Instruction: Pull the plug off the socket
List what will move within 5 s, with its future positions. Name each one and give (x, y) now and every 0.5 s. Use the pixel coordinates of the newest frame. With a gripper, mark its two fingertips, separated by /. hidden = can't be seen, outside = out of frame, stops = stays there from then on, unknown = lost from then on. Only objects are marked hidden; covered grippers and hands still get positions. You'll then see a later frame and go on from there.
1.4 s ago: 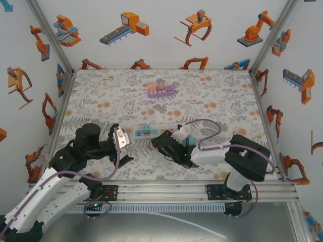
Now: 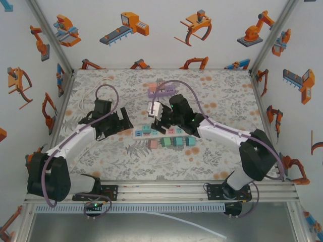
teal plug: (146, 129) (146, 129) (146, 129) (146, 129) (146, 129) (145, 124) (163, 122) (186, 120) (204, 128) (203, 140) (198, 141)
robot's left gripper: (116, 124)/(130, 119) (123, 125)/(133, 121) (127, 127)/(136, 124) (130, 127)/(138, 124) (130, 127)/(138, 124) (130, 126)/(138, 124) (128, 124)/(137, 122) (133, 110)/(141, 111) (145, 126)/(151, 142) (148, 132)/(153, 149) (148, 131)/(153, 149)
robot's right gripper: (147, 124)/(150, 112) (141, 127)/(143, 116) (139, 128)/(139, 122) (139, 128)/(139, 123) (139, 128)/(139, 123) (138, 124)/(139, 119) (144, 113)/(147, 108) (182, 99)/(187, 99) (211, 119)/(214, 122) (206, 131)/(209, 134) (204, 131)/(206, 134)

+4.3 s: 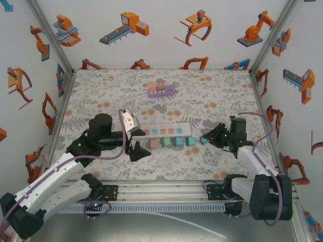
teal plug: (204, 140) (201, 141) (192, 141) (191, 140) (195, 141) stops
dusty pink plug: (153, 145) (153, 145) (146, 146) stops
green plug: (166, 142) (166, 142) (157, 143) stops
teal plug: (178, 141) (178, 141) (169, 142) stops
teal plug: (190, 141) (190, 141) (181, 142) stops
purple power strip: (162, 92) (162, 92) (162, 92) (162, 92) (162, 92) (162, 92) (162, 92) (162, 92) (162, 92) (159, 100) (159, 112)
brownish pink plug: (161, 85) (161, 85) (161, 85) (161, 85) (161, 85) (161, 85) (161, 85) (161, 85) (161, 85) (159, 94) (159, 107)
salmon plug: (153, 87) (153, 87) (153, 87) (153, 87) (153, 87) (153, 87) (153, 87) (153, 87) (153, 87) (150, 95) (149, 107)
robot's left gripper: (148, 130)/(152, 148) (148, 131)/(153, 149) (147, 130)/(153, 148) (147, 130)/(153, 148) (145, 127)/(153, 143) (129, 107)/(146, 116) (118, 84)/(132, 79) (134, 82)/(141, 79) (142, 86)/(148, 83) (143, 92)/(147, 91) (142, 112)/(146, 111)
robot's right gripper: (209, 130)/(212, 133) (206, 131)/(209, 134) (196, 131)/(198, 134) (195, 129)/(198, 134) (199, 128)/(205, 136) (200, 111)/(210, 115) (176, 68)/(186, 70) (174, 79)/(180, 81) (172, 81)/(176, 83) (171, 88)/(175, 90) (172, 108)/(175, 110)

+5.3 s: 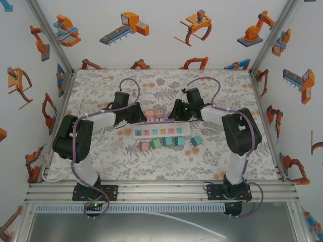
brownish pink plug: (159, 114) (159, 114) (159, 114) (159, 114) (159, 114) (159, 113) (159, 112) (159, 110) (163, 108) (172, 112) (179, 127)
robot's left gripper: (142, 114)/(146, 113) (137, 109)/(143, 109) (137, 111)/(144, 111) (141, 109)/(148, 110) (142, 112)/(148, 112) (142, 111)/(149, 112) (142, 110)/(149, 111) (142, 110)/(148, 111) (139, 110)/(145, 111) (140, 111)/(146, 114) (145, 128)/(151, 137)
robot's right gripper: (171, 110)/(176, 111) (173, 95)/(180, 92) (161, 109)/(163, 99) (156, 113)/(156, 104) (153, 115)/(152, 108) (152, 113)/(152, 108) (151, 112)/(152, 107) (151, 109)/(151, 104) (155, 100)/(157, 95) (174, 99)/(178, 98) (186, 115)/(190, 117)

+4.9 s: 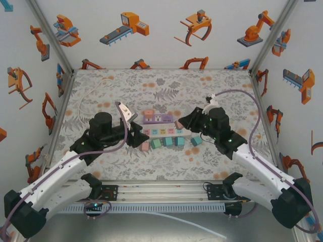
brownish pink plug: (179, 125) (179, 137) (180, 150) (181, 152) stops
robot's left gripper: (144, 123)/(150, 131) (150, 138)/(154, 153) (153, 138)/(157, 157) (152, 138)/(157, 156) (152, 137)/(157, 155) (146, 131)/(155, 148) (134, 118)/(149, 129) (120, 113)/(136, 112) (126, 113)/(137, 110) (134, 112)/(142, 109) (135, 114)/(142, 112)
robot's right gripper: (184, 112)/(188, 113) (189, 133)/(193, 135) (186, 139)/(189, 141) (185, 141)/(190, 145) (188, 142)/(194, 146) (181, 132)/(190, 129) (162, 121)/(168, 112) (147, 111)/(150, 101) (144, 113)/(145, 106) stops

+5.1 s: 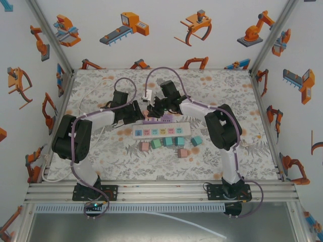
salmon plug: (148, 114) (154, 111) (159, 107) (166, 110) (172, 135) (169, 150) (166, 154) stops
robot's left gripper: (135, 114)/(142, 112) (135, 113)/(142, 111) (135, 111)/(142, 109) (131, 100)/(141, 100) (136, 117)/(147, 130) (140, 134)/(145, 153) (140, 136)/(145, 154) (138, 132)/(144, 150) (131, 124)/(142, 140) (109, 115)/(127, 123) (90, 118)/(109, 117)
robot's right gripper: (143, 112)/(144, 107) (144, 105)/(146, 100) (150, 99)/(153, 95) (170, 100)/(174, 101) (177, 126)/(181, 128) (172, 139)/(176, 142) (168, 143)/(173, 146) (168, 143)/(175, 146) (174, 134)/(183, 136) (203, 112)/(223, 115) (219, 112)/(238, 115)

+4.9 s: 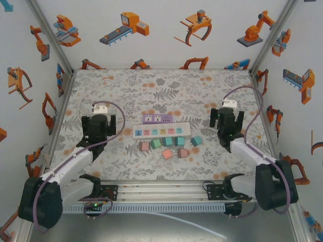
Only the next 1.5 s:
robot's left gripper: (91, 118)/(110, 118) (92, 117)/(110, 115) (88, 115)/(105, 113) (90, 113)/(107, 111)

